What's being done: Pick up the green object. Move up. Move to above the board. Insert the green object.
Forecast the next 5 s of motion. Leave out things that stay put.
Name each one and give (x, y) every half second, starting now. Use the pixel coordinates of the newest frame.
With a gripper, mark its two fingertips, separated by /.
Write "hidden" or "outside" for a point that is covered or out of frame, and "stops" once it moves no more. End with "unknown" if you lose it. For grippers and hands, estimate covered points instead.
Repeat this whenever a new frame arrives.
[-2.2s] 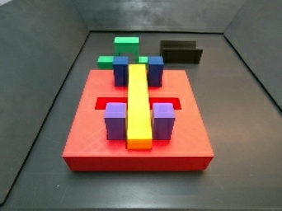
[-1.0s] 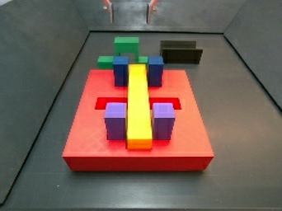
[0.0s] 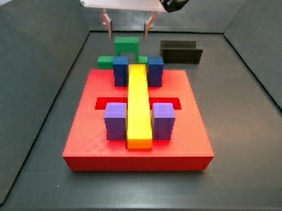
green arch-shaped block: (126, 55) (126, 55) (126, 55) (126, 55) (125, 54) (124, 55) (122, 54) (122, 34) (120, 6) (123, 0) hidden
gripper: (144, 38)/(112, 37) (142, 41)/(110, 39) (141, 47)/(110, 44) (141, 52)/(110, 50) (133, 50)/(119, 49) (133, 51)/(119, 50) (130, 51)/(116, 50) (130, 36)/(115, 35) outside outside outside

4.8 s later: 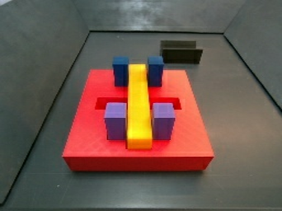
green arch-shaped block: hidden hidden (141, 12) (148, 40) (145, 58) (143, 65) (140, 72) (140, 78) (142, 82) (141, 83) (139, 86)
gripper: outside outside outside (162, 30)/(136, 29) (159, 45)/(134, 45) (155, 55)/(131, 55) (151, 61)/(128, 61) (151, 68)/(129, 68) (154, 73)/(132, 72) (149, 75)/(128, 74) (151, 79)/(130, 79)

